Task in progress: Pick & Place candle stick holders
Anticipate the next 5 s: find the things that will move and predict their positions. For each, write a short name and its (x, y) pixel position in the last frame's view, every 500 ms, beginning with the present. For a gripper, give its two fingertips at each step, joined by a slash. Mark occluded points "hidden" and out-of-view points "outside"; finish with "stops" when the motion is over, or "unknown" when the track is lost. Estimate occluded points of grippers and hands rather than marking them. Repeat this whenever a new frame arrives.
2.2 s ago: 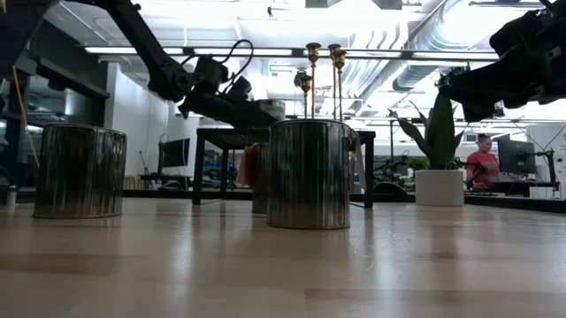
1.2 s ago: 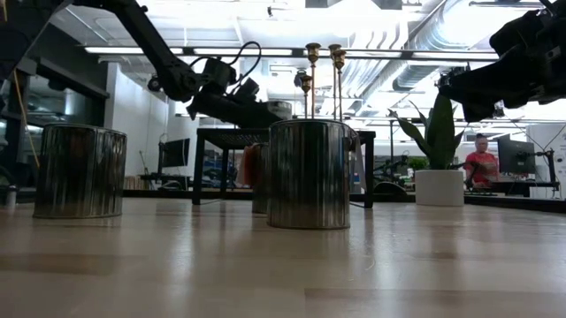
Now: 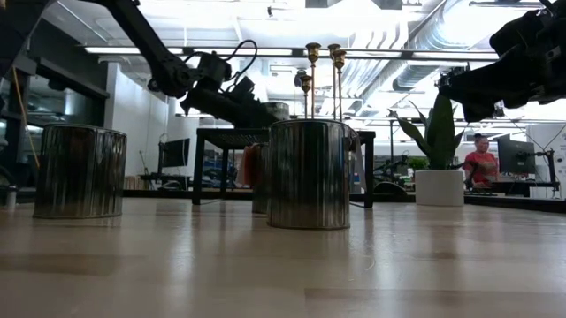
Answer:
robot's left gripper: (275, 130)/(281, 125) (268, 127)/(275, 124) (268, 123)/(274, 119) (254, 118)/(260, 115) (243, 104)/(249, 100) (223, 85)/(226, 75) (199, 63)/(192, 40) (150, 101)/(152, 78) (126, 125)/(128, 97) (131, 109)/(118, 85) (115, 94)/(94, 70)

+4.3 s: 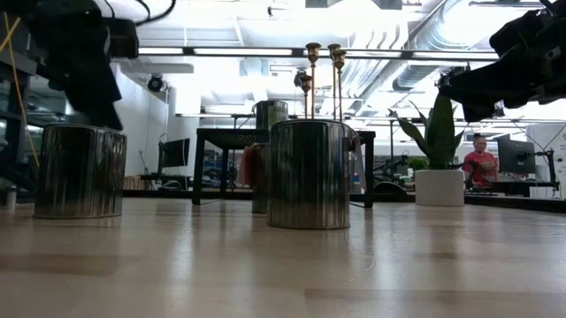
shiny metal can: (80, 171) (80, 171) (80, 171) (80, 171) (80, 171) (81, 171) (83, 171) (88, 172) (99, 172) (109, 173) (119, 173)
robot's left gripper: (123, 124)/(120, 94) (122, 102)/(110, 83) (97, 93)/(60, 62) (63, 126)/outside (80, 145)/(31, 137) (79, 154)/(31, 149) (84, 160)/(37, 160) (102, 162)/(75, 164) (121, 174)/(113, 176) (134, 177)/(134, 176) (141, 174)/(146, 172)

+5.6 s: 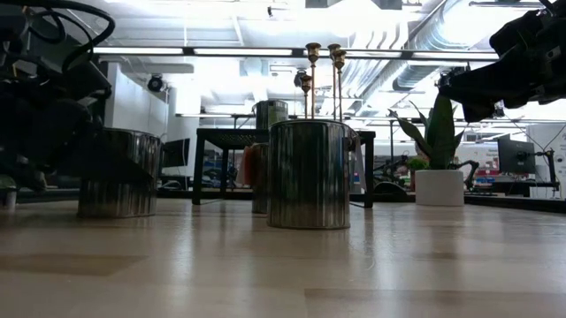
shiny metal can: (120, 173) (144, 151) (170, 101) (189, 97) (209, 93) (228, 89) (230, 99) (232, 108) (233, 114) stops
robot's left gripper: (142, 174)/(147, 172) (169, 155)/(174, 152) (186, 110)/(201, 102) (212, 78)/(234, 72) (239, 91)/(251, 85) (240, 98)/(244, 89) (236, 112)/(244, 108) (236, 122)/(248, 120) (237, 125)/(251, 123) (239, 128)/(253, 127) (242, 128)/(254, 125)

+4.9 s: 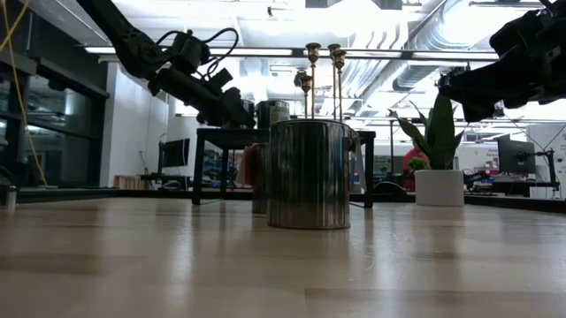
robot's left gripper: (241, 128)/(254, 126) (241, 128)/(254, 126) (241, 128)/(254, 126) (240, 130)/(254, 127) (239, 127)/(253, 124) (238, 128)/(253, 125) (232, 138)/(246, 137) (236, 137)/(249, 135) (242, 131)/(254, 128) (242, 135)/(253, 130) (242, 136)/(252, 130)

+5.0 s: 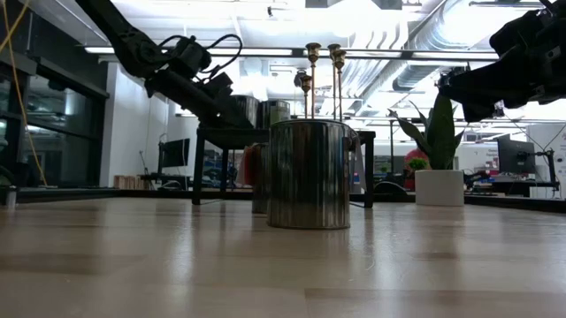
robot's left gripper: (242, 136)/(252, 130) (242, 120)/(252, 114) (246, 111)/(256, 105) (244, 94)/(254, 88) (242, 81)/(246, 67) (257, 70)/(252, 48) (266, 67)/(268, 45) (267, 92)/(273, 73) (266, 111)/(270, 89) (252, 137)/(253, 112) (230, 165)/(227, 147)

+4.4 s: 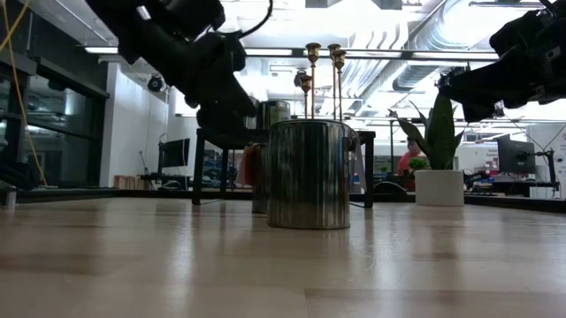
shiny metal can: (279, 178) (279, 178) (279, 178) (279, 178) (279, 178) (282, 178) (287, 178) (290, 178) hidden hidden hidden
robot's left gripper: (252, 135)/(255, 112) (230, 165)/(226, 145) (231, 164)/(234, 156) (247, 174)/(246, 178) (268, 181)/(271, 184) (282, 185)/(290, 190) (301, 182)/(312, 184) (307, 176)/(320, 177) (308, 182)/(320, 184) stops

